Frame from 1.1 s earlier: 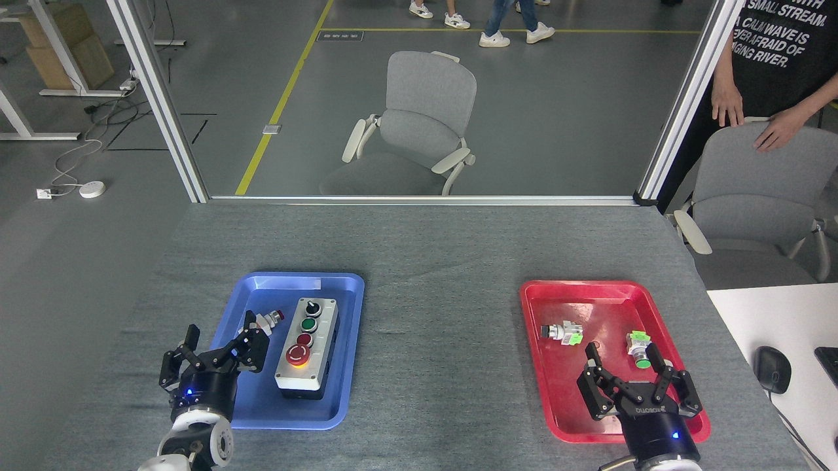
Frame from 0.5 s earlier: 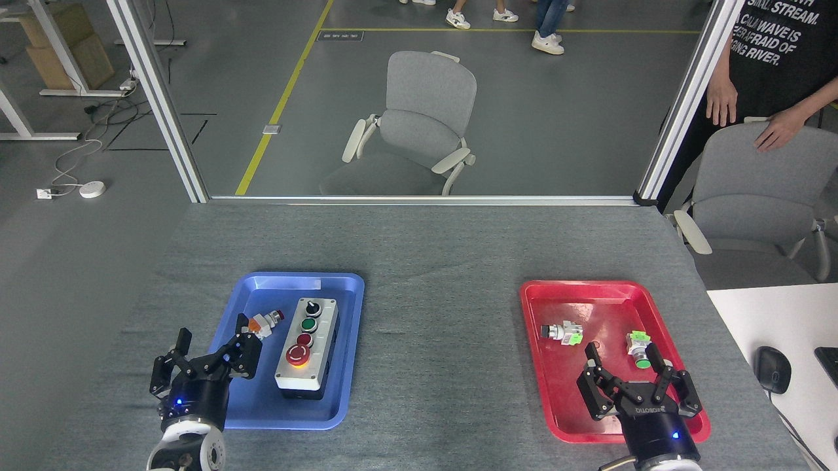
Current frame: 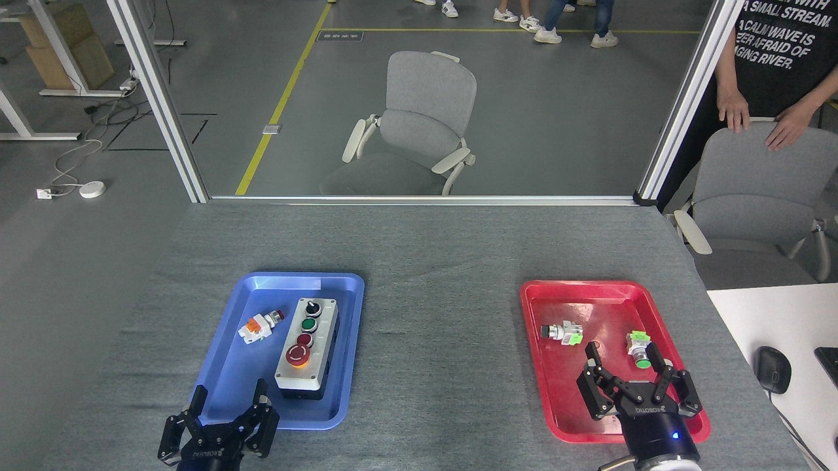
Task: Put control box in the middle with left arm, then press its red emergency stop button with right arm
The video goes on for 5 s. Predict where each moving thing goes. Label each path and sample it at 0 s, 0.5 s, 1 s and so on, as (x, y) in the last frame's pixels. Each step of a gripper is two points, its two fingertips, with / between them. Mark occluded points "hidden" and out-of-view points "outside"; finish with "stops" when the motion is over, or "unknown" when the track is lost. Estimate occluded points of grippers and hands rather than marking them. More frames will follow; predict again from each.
grey control box with buttons: (306, 347) (306, 347) (306, 347) (306, 347) (306, 347) (307, 345) (304, 336) (343, 317) (420, 330) (447, 342) (454, 354)
robot's left gripper: (202, 387)/(257, 380) (263, 406)/(320, 407) (272, 394)/(325, 393) (263, 383)/(316, 380) (269, 380)/(319, 375) (277, 364)/(325, 358) (298, 352)/(298, 352) (338, 332)/(338, 332) (411, 345)/(411, 345) (442, 353)/(442, 353) (420, 362)/(462, 383)

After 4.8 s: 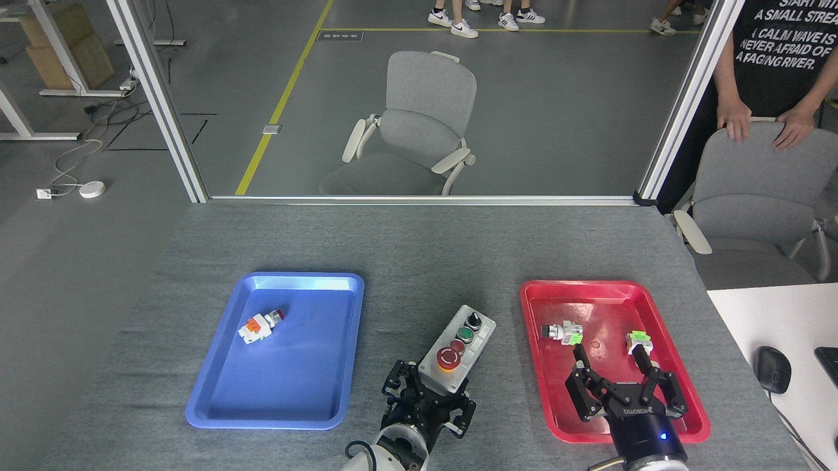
robot's left gripper: (430, 360)/(459, 375) (415, 372)/(459, 394) (363, 375)/(412, 393) (237, 331)/(292, 333) (199, 319)/(256, 315) (193, 327)/(249, 318) (192, 331)/(247, 322) stops
robot's right gripper: (632, 344)/(578, 345) (630, 344)/(577, 345) (624, 343)/(575, 344) (577, 343)/(577, 343) (521, 343)/(521, 343) (461, 338)/(461, 338) (434, 343)/(434, 343) (433, 353)/(433, 353) (434, 356)/(434, 356) (446, 346)/(446, 346) (545, 309)/(495, 314)

